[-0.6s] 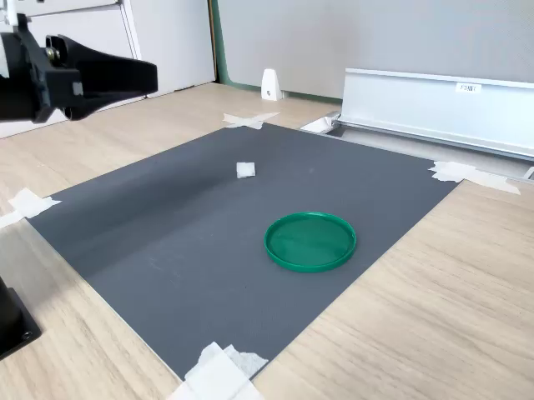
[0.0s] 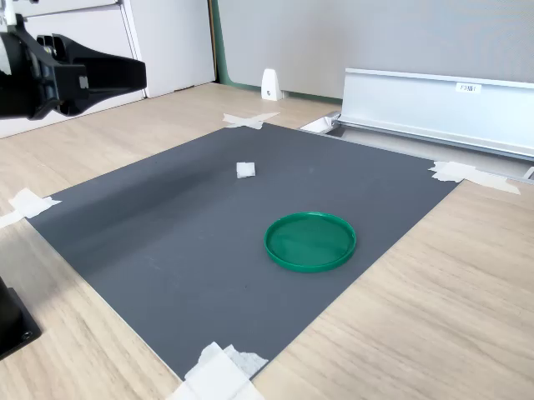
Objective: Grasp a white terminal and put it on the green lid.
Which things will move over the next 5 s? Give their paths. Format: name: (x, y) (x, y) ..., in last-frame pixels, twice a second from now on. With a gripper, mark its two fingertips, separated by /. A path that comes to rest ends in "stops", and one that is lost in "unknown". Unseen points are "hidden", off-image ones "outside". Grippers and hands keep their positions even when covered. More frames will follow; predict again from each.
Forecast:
black robot gripper: (143, 73)/(145, 76) (142, 48)/(145, 50) (141, 22)/(144, 25) (156, 31)/(160, 33) (189, 88)/(195, 89) (201, 119)/(221, 122) (198, 126)/(241, 135) (222, 150)/(265, 157) (224, 158)/(267, 167) (223, 168)/(262, 175) (226, 167)/(259, 172)

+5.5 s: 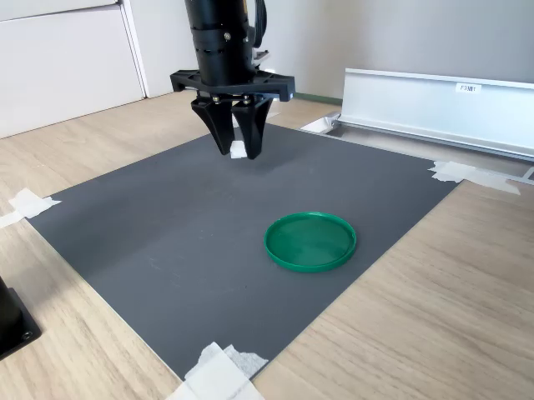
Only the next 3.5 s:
white terminal block: (239, 149) (284, 192) (300, 227) (297, 232) (303, 235) stops
black robot gripper: (226, 152)/(253, 157) (268, 196)/(301, 204) (282, 229)/(318, 240) (275, 219)/(318, 231) (279, 159)/(312, 168) (224, 90)/(245, 95) (155, 17)/(163, 20) (152, 74)/(156, 77)

